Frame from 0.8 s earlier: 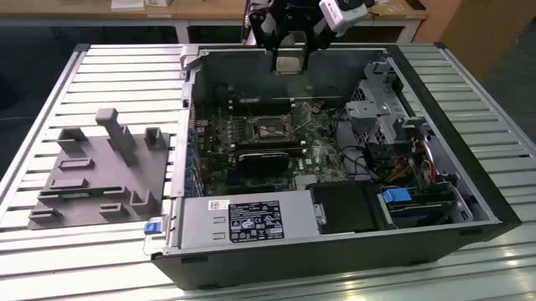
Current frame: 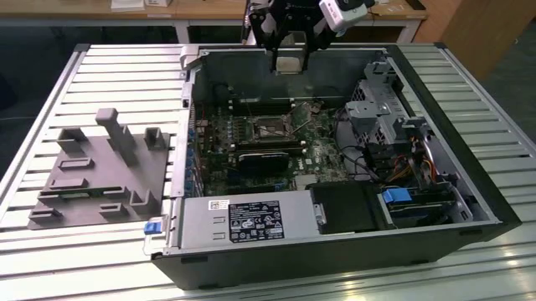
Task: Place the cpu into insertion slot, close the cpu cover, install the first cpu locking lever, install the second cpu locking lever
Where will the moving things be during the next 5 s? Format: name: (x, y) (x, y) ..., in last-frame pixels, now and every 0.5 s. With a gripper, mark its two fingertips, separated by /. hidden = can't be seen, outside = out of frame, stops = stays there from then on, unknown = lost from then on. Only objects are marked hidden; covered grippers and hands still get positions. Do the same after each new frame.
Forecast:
silver square CPU: (288, 65) (288, 67) (287, 69) (287, 72) (284, 77) (284, 80) (283, 84) (282, 88) (280, 93) (279, 98) (278, 100)
gripper: (299, 76)/(275, 76) (299, 76)/(275, 76) (299, 79)/(275, 79) (298, 82)/(274, 82) (296, 86)/(272, 86) (295, 90)/(272, 90) (294, 93)/(271, 93) (293, 96)/(270, 96) (292, 99)/(270, 99) (289, 105)/(267, 105) (287, 107)/(266, 107)

